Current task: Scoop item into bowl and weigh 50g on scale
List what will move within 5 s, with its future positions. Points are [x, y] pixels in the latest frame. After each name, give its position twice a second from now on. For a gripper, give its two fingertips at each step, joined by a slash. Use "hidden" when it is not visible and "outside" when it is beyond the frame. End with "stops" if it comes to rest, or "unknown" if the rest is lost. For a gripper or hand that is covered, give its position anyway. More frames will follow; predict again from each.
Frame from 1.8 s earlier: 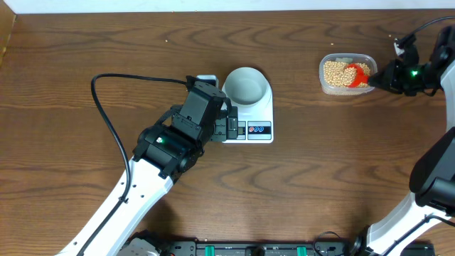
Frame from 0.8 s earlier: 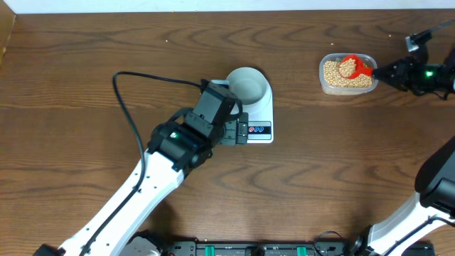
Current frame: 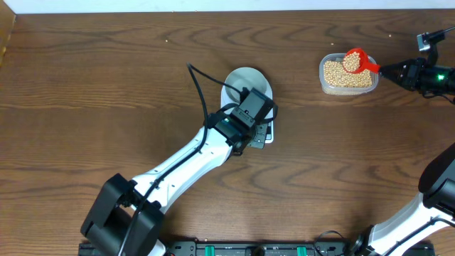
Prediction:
robot's left gripper: [252, 129]/[253, 129] [250, 128]/[251, 129] [251, 129]/[252, 129] [251, 126]/[252, 127] [250, 128]/[251, 129] [251, 128]/[252, 128] [251, 125]/[252, 125] [250, 126]/[251, 127] [246, 130]/[247, 131] [234, 114]/[235, 114] [227, 121]/[228, 121]

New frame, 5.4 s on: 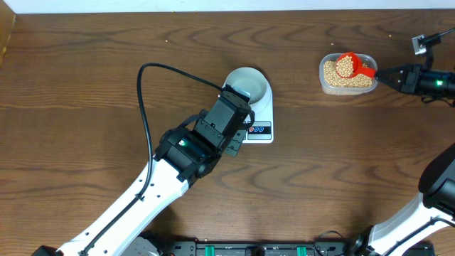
red measuring scoop: [353, 67] [357, 63] [360, 59] stops
robot's left gripper: [227, 121]/[228, 122] [227, 122]/[228, 122] [243, 126]/[244, 126] [246, 124]/[247, 124] [250, 125]/[251, 125] [248, 129]/[249, 130] [250, 128]/[251, 128] [250, 128]/[251, 128] [251, 127]/[252, 128] [250, 128]/[251, 128] [245, 128]/[246, 129]
robot's right gripper: [376, 75]/[376, 75] [381, 70]/[381, 70] stops

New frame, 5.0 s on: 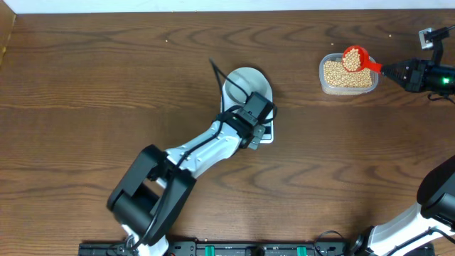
red measuring scoop: [360, 60] [360, 60] [360, 60] [359, 62] [357, 65] [355, 68] [354, 70] [350, 69] [317, 68] [270, 68] [257, 74]
robot's left gripper: [245, 128]/[246, 129] [233, 110]/[234, 111] [213, 107]/[247, 126] [212, 106]/[247, 125] [170, 98]/[207, 103] [183, 108]/[213, 126] [184, 115]/[213, 135] stops
robot's right gripper: [383, 69]/[383, 69] [383, 69]/[383, 69] [383, 69]/[383, 69] [382, 71]/[382, 71] [382, 71]/[382, 71] [375, 75]/[375, 75] [375, 76]/[375, 76] [375, 74]/[375, 74] [339, 73]/[339, 73] [285, 66]/[285, 66] [271, 76]/[271, 76]

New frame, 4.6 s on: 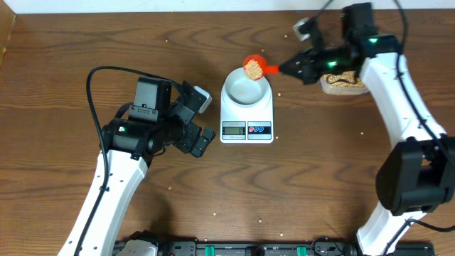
red measuring scoop: [260, 68] [257, 75] [250, 78] [247, 75] [246, 74] [299, 64] [351, 55] hidden hidden hidden hidden
robot's right gripper: [278, 70]/[278, 70] [268, 77]/[268, 77] [260, 80]/[260, 80] [257, 80]/[257, 80] [256, 82]/[256, 82] [277, 64]/[277, 64] [361, 63]/[361, 63] [367, 71]/[367, 71] [351, 77]/[351, 77] [338, 78]/[338, 78] [347, 79]/[347, 79]

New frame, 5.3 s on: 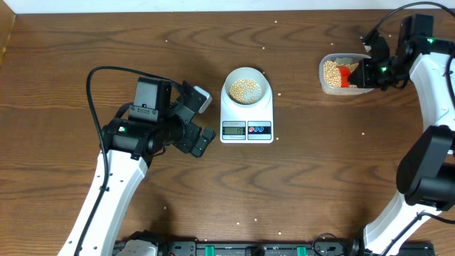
red measuring scoop: [344, 77] [346, 77] [351, 77] [354, 73] [349, 62] [354, 63] [352, 49] [306, 47] [260, 50] [254, 58] [255, 71]
robot's right gripper: [350, 80]/[350, 80] [356, 80]/[356, 80] [363, 82]/[363, 82] [369, 76]/[369, 76] [365, 68]/[365, 68] [375, 71]/[375, 71] [378, 60]/[378, 60] [320, 50]/[320, 50] [287, 53]/[287, 53] [274, 63]/[274, 63] [276, 75]/[276, 75]

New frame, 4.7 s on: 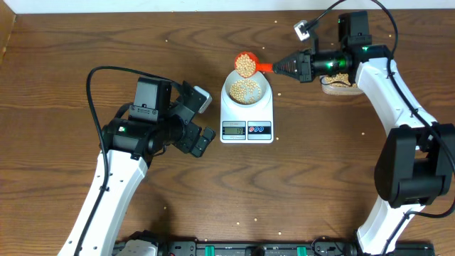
red measuring scoop: [252, 65] [256, 75] [258, 71] [258, 71] [257, 76] [250, 79] [248, 74] [250, 76] stops
robot's right gripper: [274, 68]/[274, 68] [274, 77]/[274, 77] [277, 73]/[277, 73] [276, 73]/[276, 73] [276, 77]/[276, 77] [267, 80]/[267, 80] [266, 77]/[266, 77] [271, 76]/[271, 76] [274, 76]/[274, 76] [272, 78]/[272, 78] [268, 80]/[268, 80]

